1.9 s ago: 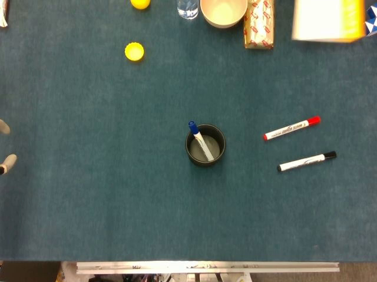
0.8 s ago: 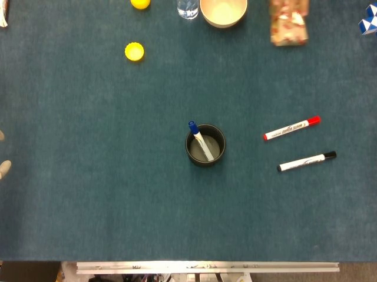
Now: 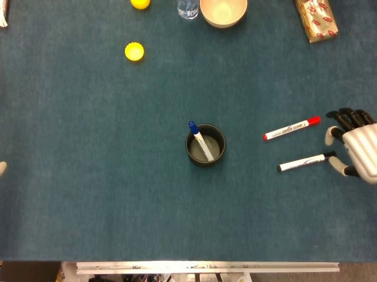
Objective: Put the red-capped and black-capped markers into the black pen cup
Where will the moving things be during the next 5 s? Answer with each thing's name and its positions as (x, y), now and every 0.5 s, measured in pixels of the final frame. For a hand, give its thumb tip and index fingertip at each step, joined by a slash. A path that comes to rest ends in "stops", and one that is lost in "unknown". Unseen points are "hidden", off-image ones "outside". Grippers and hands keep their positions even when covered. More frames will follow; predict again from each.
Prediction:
yellow scalloped cup: (134, 52) (135, 51) (122, 14) (118, 5) stops
yellow plastic dome: (140, 1) (138, 36) (122, 10) (117, 2) stops
right robot hand: (330, 159)/(328, 143) (323, 165)/(319, 150) (316, 165)/(313, 154) (311, 167)/(307, 157) (307, 168)/(303, 158) (304, 168)/(298, 158) (301, 169)/(294, 156) (299, 170)/(291, 156) (299, 170)/(293, 159) (299, 169)/(296, 162) (294, 165)/(292, 157)
human hand on the left: outside (140, 33)/(139, 58) (125, 7)/(121, 27) outside outside outside outside outside outside outside outside

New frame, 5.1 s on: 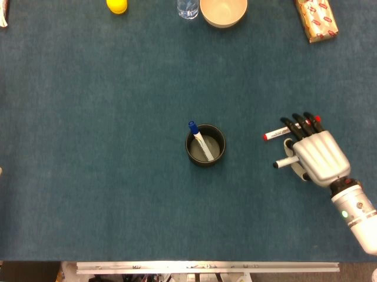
black-capped marker: (303, 157) (281, 130) (231, 126) (198, 145) (192, 154) (195, 156) (194, 143) stops
right robot hand: (293, 164)/(291, 156) (273, 139)/(271, 129) (227, 136)/(225, 126) (194, 155)/(193, 143) (189, 163)/(187, 153) (192, 166)/(187, 153) (207, 170)/(193, 127) (249, 160)/(236, 120) (286, 153)/(276, 128) (289, 147)/(282, 129) (289, 143)/(283, 128)

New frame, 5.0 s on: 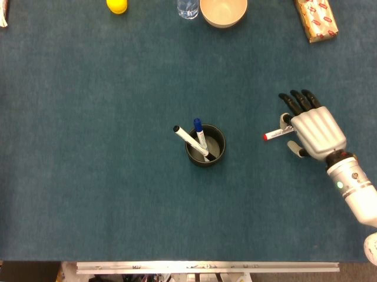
red-capped marker: (292, 128) (292, 128) (292, 128) (292, 128) (291, 129) (272, 120) (239, 112) (202, 142) (197, 156) (196, 157) (206, 155)
right robot hand: (289, 143)/(283, 128) (283, 140)/(277, 126) (279, 138)/(274, 127) (278, 139)/(274, 130) (276, 139)/(273, 130) (260, 129)/(258, 120) (229, 122)/(227, 112) (197, 153)/(192, 143) (193, 166)/(188, 156) (192, 171)/(188, 159) (203, 176)/(191, 143)

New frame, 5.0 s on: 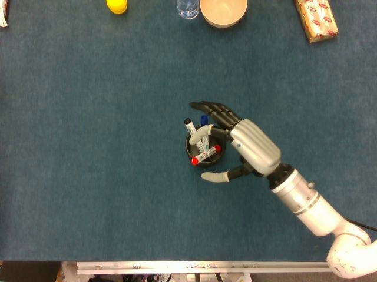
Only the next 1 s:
right robot hand: (203, 176)/(191, 143) (277, 143)/(272, 108) outside

